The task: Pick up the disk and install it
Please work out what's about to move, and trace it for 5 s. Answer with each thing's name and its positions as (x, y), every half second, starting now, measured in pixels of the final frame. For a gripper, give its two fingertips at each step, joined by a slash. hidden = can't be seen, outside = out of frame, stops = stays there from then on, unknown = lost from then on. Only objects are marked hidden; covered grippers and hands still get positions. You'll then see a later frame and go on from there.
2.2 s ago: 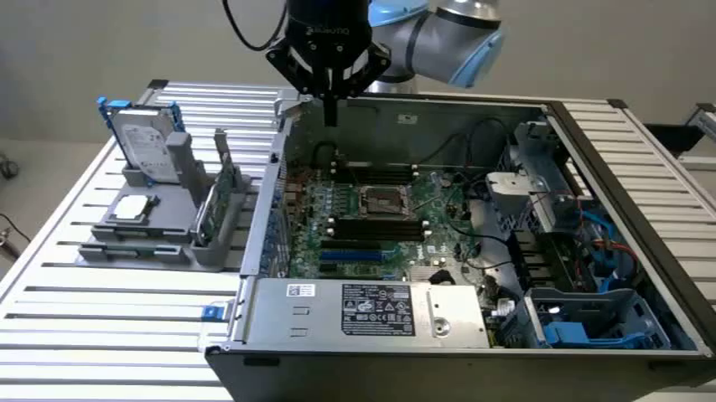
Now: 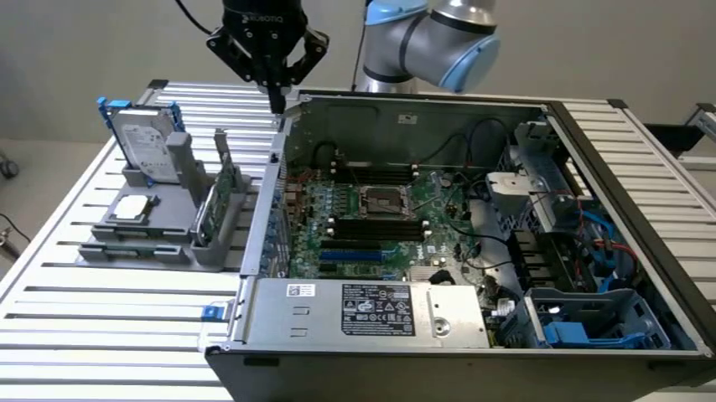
black robot gripper: (277, 114)/(280, 109) (260, 109)/(262, 104) (243, 105)/(245, 100) (225, 100)/(228, 96) (208, 97)/(212, 92) (192, 94)/(196, 90) (176, 91)/(180, 87) (160, 89)/(164, 84) (145, 85)/(150, 81) (131, 81)/(136, 77) (124, 79)/(128, 75)

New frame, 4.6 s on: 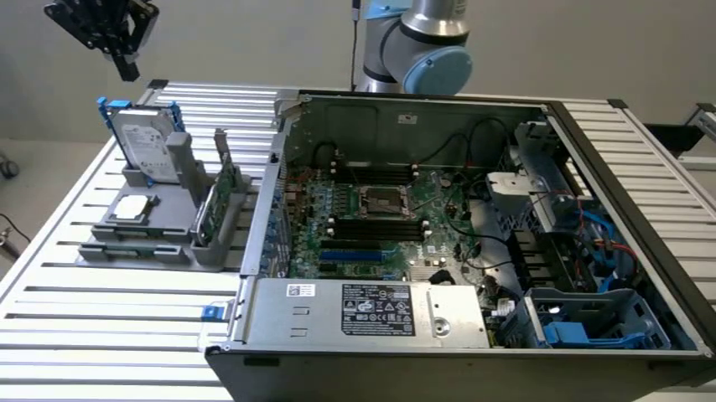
black robot gripper: (129, 80)/(133, 76) (122, 79)/(127, 75) (116, 78)/(121, 73) (110, 76)/(114, 72) stops

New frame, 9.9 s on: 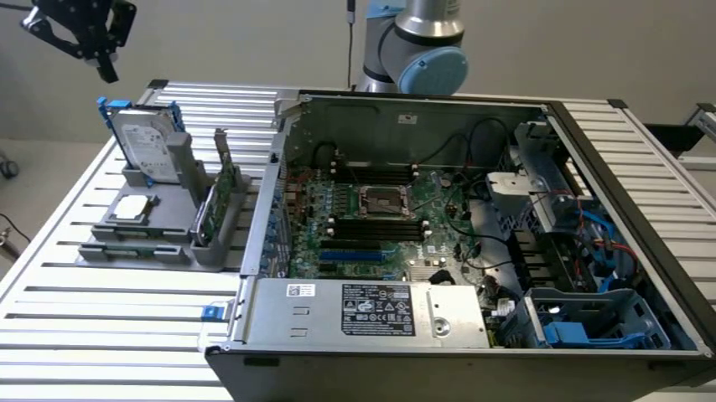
black robot gripper: (111, 82)/(114, 78) (111, 83)/(114, 80) (110, 84)/(115, 81) (110, 85)/(115, 83) (110, 87)/(116, 85) (111, 89)/(117, 87) stops

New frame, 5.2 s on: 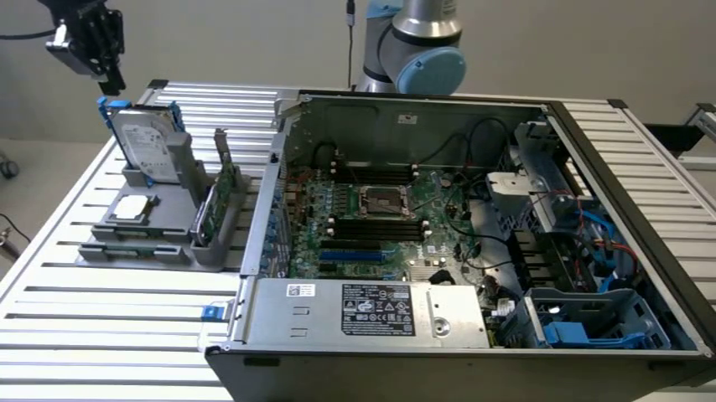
black robot gripper: (110, 95)/(121, 88) (109, 100)/(123, 91) (109, 105)/(125, 93) (109, 111)/(126, 96) (111, 116)/(128, 101) (113, 121)/(130, 106) (115, 126)/(132, 111) (118, 130)/(135, 114) stops

